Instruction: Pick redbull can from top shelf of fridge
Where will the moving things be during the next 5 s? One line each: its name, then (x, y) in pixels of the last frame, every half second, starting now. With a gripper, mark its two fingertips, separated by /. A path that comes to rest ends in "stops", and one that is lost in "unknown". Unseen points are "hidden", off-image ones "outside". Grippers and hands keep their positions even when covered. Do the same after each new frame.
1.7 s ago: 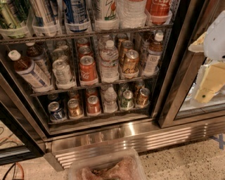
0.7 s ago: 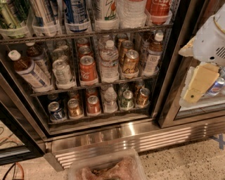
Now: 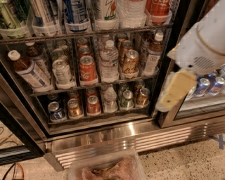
robot gripper with yellow fingers: (161, 108)/(168, 55) (146, 107)/(158, 56) (131, 105)/(149, 57) (111, 106)/(135, 60) (89, 108)/(117, 64) (77, 108)/(108, 65) (68, 105)/(104, 62) (57, 100)/(99, 57) (56, 95)/(99, 53) (53, 91)/(97, 50) (35, 78)/(82, 41)

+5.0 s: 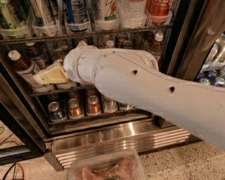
robot gripper with yellow fingers: (35, 78)/(82, 41) (24, 73)/(72, 38) (18, 72)/(69, 37) (17, 73)/(72, 36) (18, 74)/(75, 36) (6, 57)/(67, 19) (1, 43)/(58, 7) (0, 34)/(53, 1) (6, 33)/(56, 2) (14, 30)/(59, 2) (18, 25)/(60, 0)

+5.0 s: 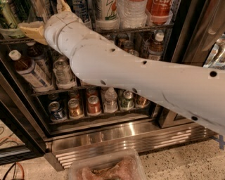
silver and blue Red Bull can: (44, 13) (44, 13) (44, 13) (44, 13) (44, 13) (45, 12) (44, 7) (43, 3) (53, 13) (61, 24) (63, 30)
robot gripper with yellow fingers: (18, 25)/(60, 0) (20, 20)/(59, 0) (22, 14)/(57, 0) (25, 13)/(55, 0) (27, 11)/(54, 0) (28, 10)/(53, 0) (27, 5)/(52, 0) (27, 0)/(51, 0) (36, 7)/(61, 4) (42, 15)/(69, 8) (43, 21)/(71, 18)

